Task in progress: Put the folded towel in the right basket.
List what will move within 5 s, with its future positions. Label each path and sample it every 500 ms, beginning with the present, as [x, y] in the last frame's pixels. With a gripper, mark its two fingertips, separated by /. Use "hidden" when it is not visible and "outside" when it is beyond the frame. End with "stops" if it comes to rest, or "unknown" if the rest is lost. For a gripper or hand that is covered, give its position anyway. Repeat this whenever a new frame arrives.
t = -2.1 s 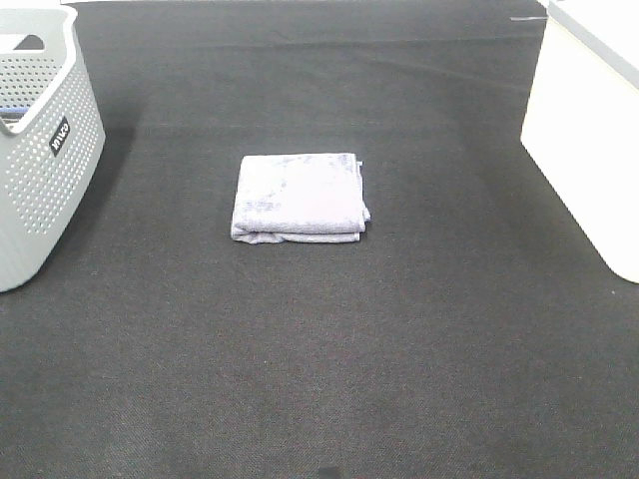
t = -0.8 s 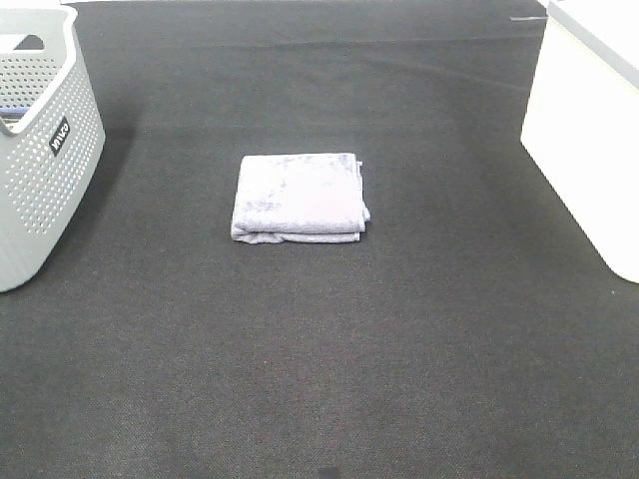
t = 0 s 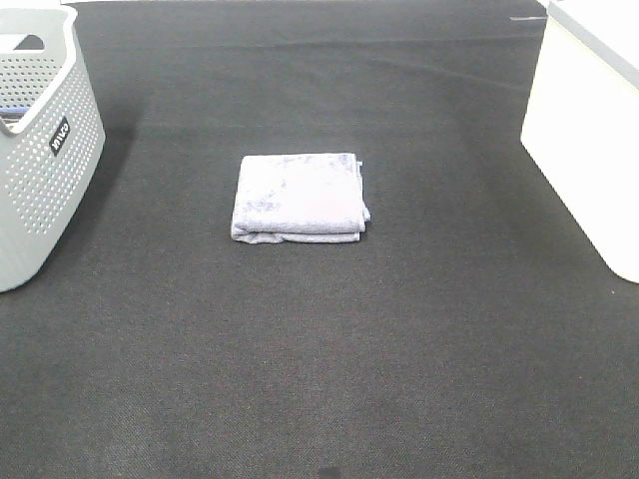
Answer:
black robot gripper: outside outside outside outside outside outside outside outside [364, 147]/[403, 169] [357, 170]/[395, 191] [323, 190]/[369, 203]

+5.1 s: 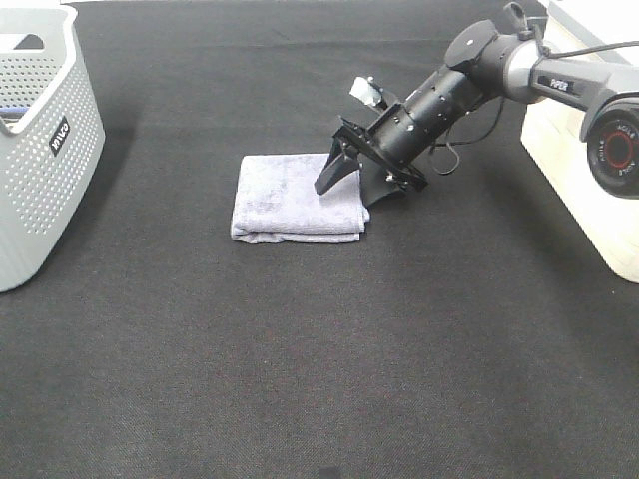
folded lavender towel: [300, 198] [300, 198] [345, 127] [436, 31] [550, 7] [623, 21] hidden hidden hidden hidden hidden
black robot gripper: [318, 193]/[365, 205] [333, 201]/[343, 202] [353, 98]/[359, 98] outside outside outside outside outside outside outside outside

